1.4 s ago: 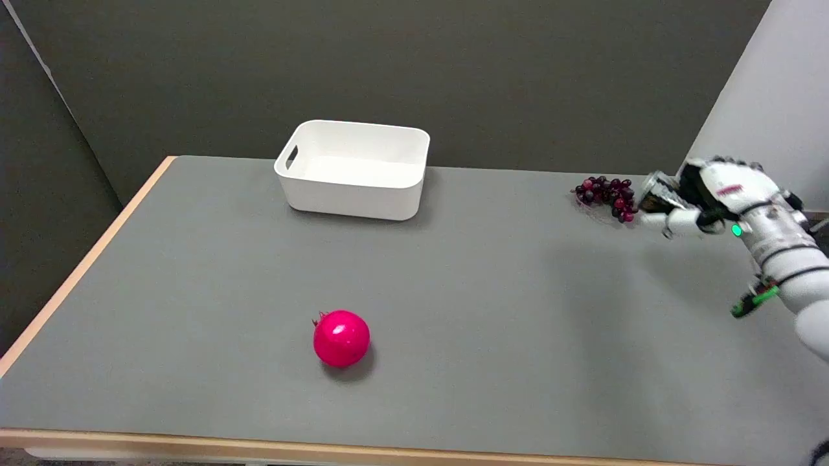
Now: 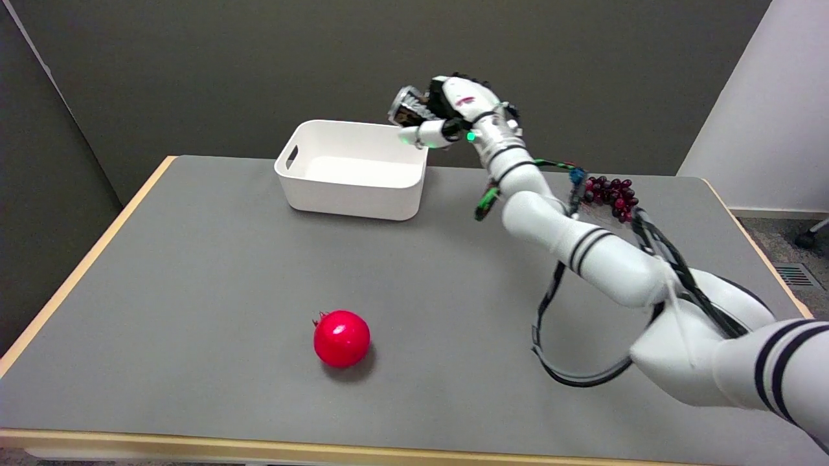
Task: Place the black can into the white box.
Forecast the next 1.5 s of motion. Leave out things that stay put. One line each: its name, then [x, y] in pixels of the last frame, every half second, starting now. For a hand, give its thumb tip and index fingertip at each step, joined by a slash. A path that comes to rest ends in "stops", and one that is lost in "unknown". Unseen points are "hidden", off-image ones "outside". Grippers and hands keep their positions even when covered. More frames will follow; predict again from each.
black can: [416, 110] [375, 136] [365, 171] [352, 159]
white robot hand: [400, 135]/[407, 96] [363, 152]/[374, 110] [359, 149]/[383, 98] [358, 135]/[385, 88]

